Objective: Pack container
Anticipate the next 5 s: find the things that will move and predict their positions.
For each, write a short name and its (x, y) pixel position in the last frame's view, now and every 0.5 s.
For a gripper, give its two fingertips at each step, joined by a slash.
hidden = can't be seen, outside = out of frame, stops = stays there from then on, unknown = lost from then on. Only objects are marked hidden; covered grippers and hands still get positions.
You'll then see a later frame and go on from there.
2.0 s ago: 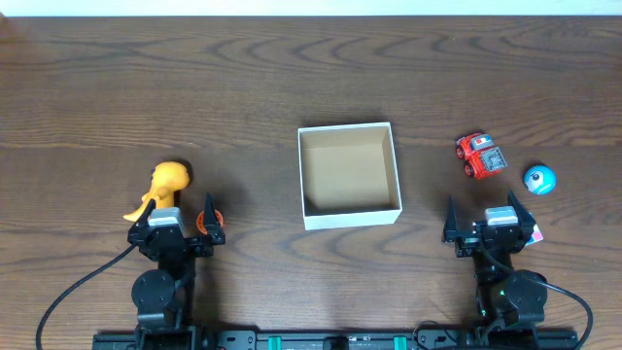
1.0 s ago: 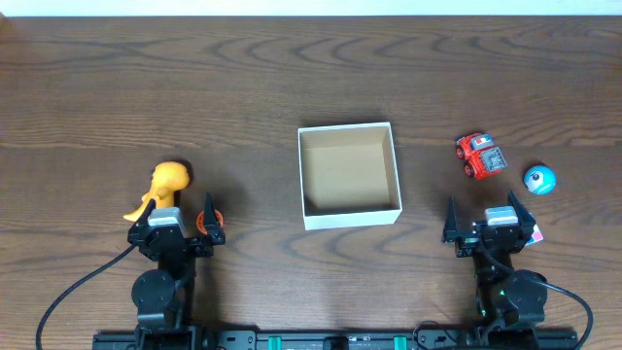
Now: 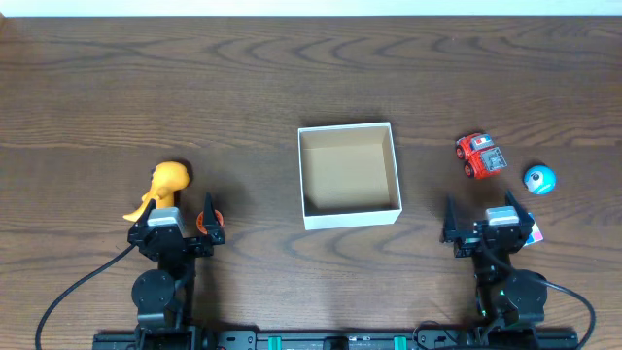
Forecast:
robot's left gripper: (155, 201)/(207, 196) (148, 223)/(199, 210) (149, 238)/(201, 223) stops
robot's right gripper: (449, 197)/(504, 192) (455, 204)/(508, 203) (484, 198)/(541, 209) (499, 190)/(554, 192) (508, 192)/(560, 183) (510, 219)/(558, 215) (500, 225)/(545, 221) (496, 230)/(537, 226) (495, 231)/(534, 227) (498, 232)/(527, 229) (494, 220)/(518, 218)

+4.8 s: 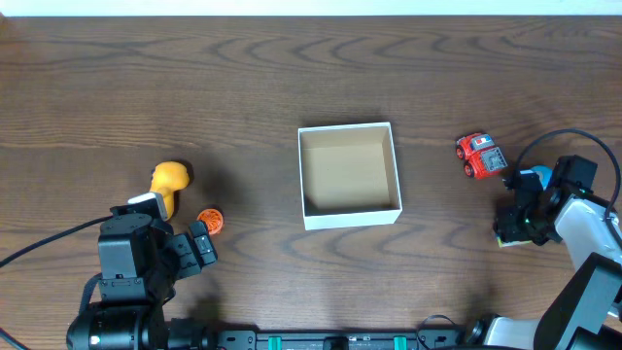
white cardboard box: (349, 175) (349, 175) (349, 175) (349, 175) (349, 175) (349, 175) (354, 175) (362, 175) stops
multicolored puzzle cube: (515, 229) (506, 217) (513, 193) (438, 174) (363, 154) (365, 164) (365, 168) stops
robot's right gripper: (497, 227)/(522, 225) (491, 212)/(515, 214) (497, 180)/(523, 187) (394, 152)/(423, 147) (348, 150)/(374, 148) (351, 167)/(375, 165) (347, 164)/(376, 162) (345, 134)/(394, 133) (471, 118)/(525, 126) (488, 140)/(538, 138) (464, 158)/(507, 152)

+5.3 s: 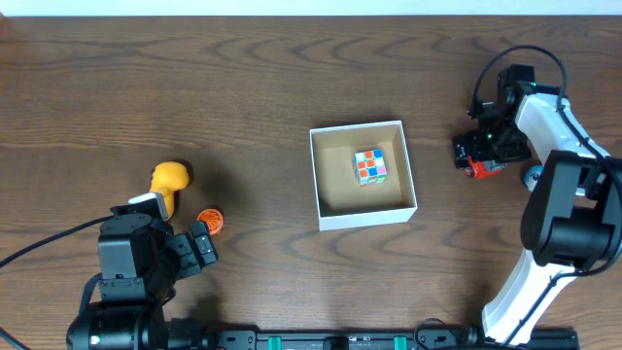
multicolored puzzle cube: (370, 167) (370, 167) (370, 167) (370, 167) (370, 167) (370, 167) (370, 167) (382, 165) (384, 164) (384, 164) hidden
red toy truck: (481, 156) (481, 156) (450, 151) (399, 145) (355, 145) (341, 172) (338, 170) (350, 165) stops
robot's right gripper: (458, 166)/(500, 161) (468, 163)/(491, 160) (465, 160)/(490, 159) (424, 130)/(454, 126) (333, 160)/(362, 155) (327, 176)/(354, 173) (325, 174)/(351, 172) (332, 167)/(367, 166) (330, 165)/(366, 164) (338, 141)/(366, 138) (343, 170)/(350, 167)

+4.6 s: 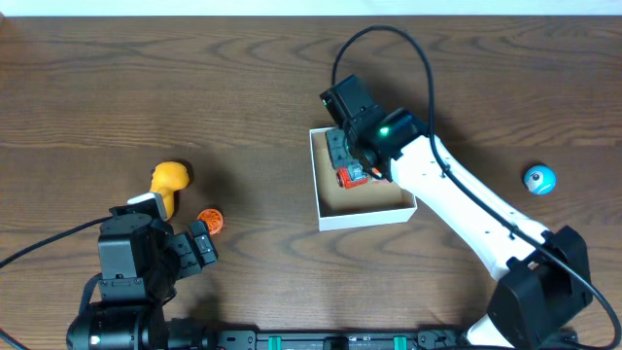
robot's right gripper: (341, 143)/(356, 140) (339, 172)/(345, 169) (324, 175)/(330, 172) (327, 159)/(334, 155) (335, 155)/(343, 150) (331, 161)/(350, 151) (335, 159)/(336, 159) (339, 159)/(339, 159) (476, 82)/(537, 92) (560, 145)/(602, 179) (526, 169)/(564, 198)

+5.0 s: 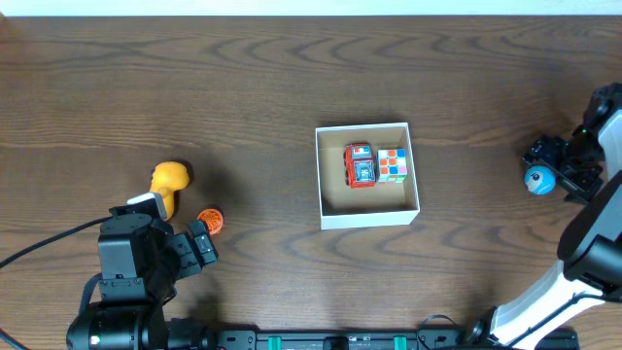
blue ball with eye: (539, 179) (540, 180) (541, 181) (481, 140) (388, 123) hidden hidden hidden (331, 169) stops
robot's right gripper: (526, 169)/(564, 198) (523, 175)/(552, 197) (532, 186)/(538, 191) (501, 150)/(509, 154) (361, 134)/(371, 131) (329, 160)/(338, 157) (322, 164)/(342, 157) (320, 164)/(345, 157) (318, 165)/(348, 157) (319, 164)/(346, 156) (401, 89)/(459, 91)

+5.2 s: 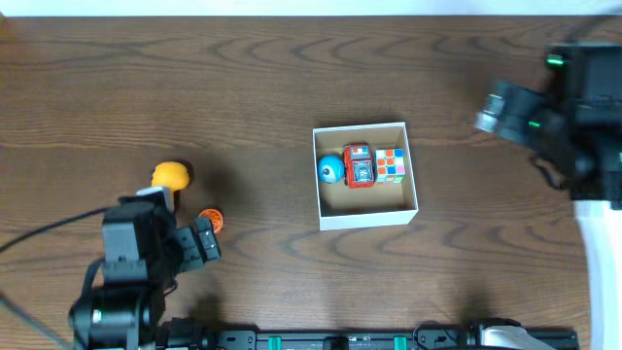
white cardboard box: (365, 176) (365, 176) (365, 176) (365, 176) (365, 176) (365, 176) (365, 176) (365, 176) (365, 176) (356, 176) (350, 176)
blue ball with eye: (331, 169) (331, 169) (331, 169) (331, 169) (331, 169) (331, 169) (331, 169) (331, 169) (331, 169) (324, 167) (319, 166)
robot's left gripper: (158, 236)/(210, 223) (174, 220)/(221, 208) (184, 218)/(228, 209) (185, 217)/(229, 208) (195, 226)/(223, 220) (198, 225)/(220, 222) (189, 212)/(213, 208) (190, 207)/(216, 204) stops
robot's right gripper: (496, 103)/(555, 126) (502, 140)/(553, 166) (498, 145)/(548, 170) (498, 145)/(548, 170) (497, 145)/(548, 170) (497, 146)/(548, 170) (514, 151)/(531, 159) (469, 186)/(469, 186) (411, 185)/(411, 185) (398, 181)/(398, 181) (395, 171)/(395, 171)

